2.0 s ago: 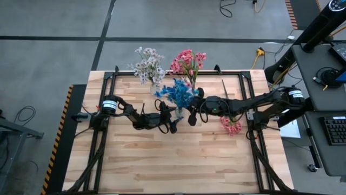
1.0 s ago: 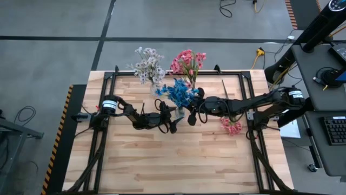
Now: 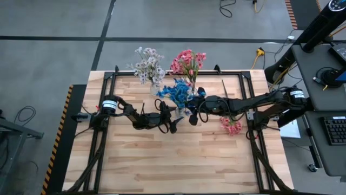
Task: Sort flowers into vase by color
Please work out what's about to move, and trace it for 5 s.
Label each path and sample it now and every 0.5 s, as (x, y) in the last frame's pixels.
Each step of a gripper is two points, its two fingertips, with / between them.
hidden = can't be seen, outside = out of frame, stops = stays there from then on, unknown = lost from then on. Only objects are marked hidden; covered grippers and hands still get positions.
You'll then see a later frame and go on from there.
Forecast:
robot's right gripper: (182, 103)/(182, 103) (183, 107)/(185, 101) (181, 111)/(184, 103) (178, 106)/(180, 101) (179, 104)/(179, 104) (179, 105)/(179, 104) (180, 105)/(180, 104) (180, 106)/(180, 106) stops

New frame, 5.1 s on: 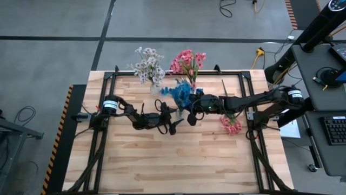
robot's left gripper: (180, 111)/(183, 119) (180, 109)/(184, 118) (181, 109)/(185, 117) (181, 110)/(185, 118) (181, 109)/(185, 118) (180, 110)/(184, 120) (177, 111)/(181, 121) (166, 113)/(169, 123) (157, 114)/(159, 126) (153, 112)/(156, 123) (153, 112)/(156, 123)
robot's right gripper: (181, 108)/(182, 107) (181, 109)/(181, 108) (180, 107)/(181, 106) (186, 107)/(187, 102) (198, 110)/(199, 104) (199, 111)/(201, 105) (201, 111)/(204, 106) (223, 108)/(228, 105) (225, 100)/(232, 97) (223, 99)/(230, 96) (224, 101)/(229, 99)

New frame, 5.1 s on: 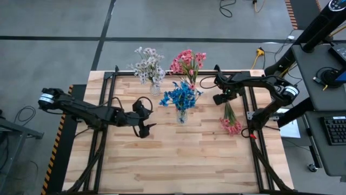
pink flower bunch: (230, 116) (235, 115) (231, 103) (225, 119) (218, 134) (212, 147) (209, 146) (210, 138) (209, 131) (205, 129) (204, 132)
robot's left gripper: (153, 112)/(156, 123) (154, 113)/(156, 124) (157, 113)/(159, 124) (160, 120)/(159, 132) (171, 122)/(171, 136) (189, 128)/(189, 141) (190, 134)/(189, 143) (190, 138)/(190, 138) (190, 144)/(190, 144) (193, 145)/(193, 145) (190, 159)/(190, 159)
robot's right gripper: (225, 101)/(228, 99) (227, 100)/(227, 99) (228, 86)/(228, 86) (226, 84)/(226, 84) (213, 119)/(213, 119) (201, 143)/(201, 143) (197, 142)/(197, 141) (197, 141)/(196, 140) (203, 132)/(204, 127) (206, 157)/(207, 152) (192, 164)/(193, 159)

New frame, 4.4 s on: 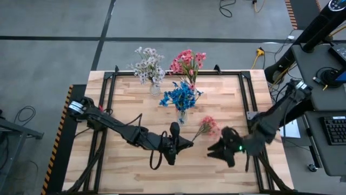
pink flower bunch: (205, 128) (204, 132) (203, 135) (202, 138) (202, 129) (201, 115) (199, 98) (197, 103) (197, 120) (195, 134) (192, 143)
robot's left gripper: (193, 144)/(193, 144) (190, 156)/(190, 156) (190, 170)/(190, 170) (195, 175)/(195, 175) (196, 180)/(196, 182) (190, 173)/(189, 183) (185, 166)/(183, 175) (162, 136)/(163, 145) (173, 132)/(174, 143) (196, 136)/(197, 148) (202, 133)/(201, 144)
robot's right gripper: (207, 153)/(207, 148) (194, 165)/(195, 159) (191, 162)/(192, 157) (188, 159)/(189, 156) (188, 158)/(188, 158) (196, 150)/(196, 150) (211, 117)/(211, 117) (212, 116)/(212, 116) (206, 125)/(206, 125) (197, 140)/(197, 140) (196, 140)/(196, 140)

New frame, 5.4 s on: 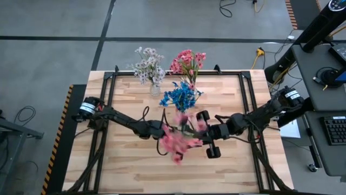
pink flower bunch: (182, 138) (183, 136) (183, 141) (197, 139) (203, 138) (209, 135) (218, 118) (222, 99) (221, 75) (223, 63) (224, 68)
robot's left gripper: (203, 136)/(202, 146) (204, 132)/(203, 140) (204, 131)/(204, 135) (203, 135)/(203, 135) (199, 134)/(199, 134) (199, 134)/(199, 134) (197, 129)/(197, 136) (184, 129)/(183, 139) (170, 112)/(171, 121) (160, 106)/(162, 114) (159, 104)/(161, 112)
robot's right gripper: (191, 137)/(191, 137) (191, 137)/(191, 137) (191, 138)/(191, 138) (192, 138)/(192, 137) (195, 138)/(193, 131) (193, 135)/(192, 134) (196, 133)/(196, 133) (201, 113)/(201, 113) (201, 90)/(201, 90) (201, 77)/(201, 77) (201, 75)/(201, 75)

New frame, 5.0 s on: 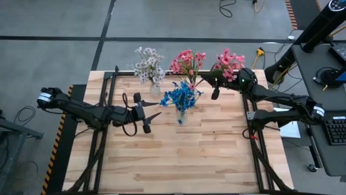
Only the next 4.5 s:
pink flower bunch: (224, 68) (216, 68) (214, 67) (213, 68) (212, 67) (211, 67) (206, 68) (203, 70) (200, 71) (196, 72)
robot's left gripper: (159, 104)/(161, 112) (161, 104)/(163, 112) (165, 106)/(168, 114) stops
robot's right gripper: (201, 75)/(201, 75) (197, 78)/(197, 78) (196, 79)/(196, 79) (194, 80)/(194, 80) (194, 82)/(195, 78) (198, 80)/(199, 76) (196, 79)/(196, 79) (195, 81)/(195, 81) (194, 83)/(194, 83) (193, 84)/(193, 84)

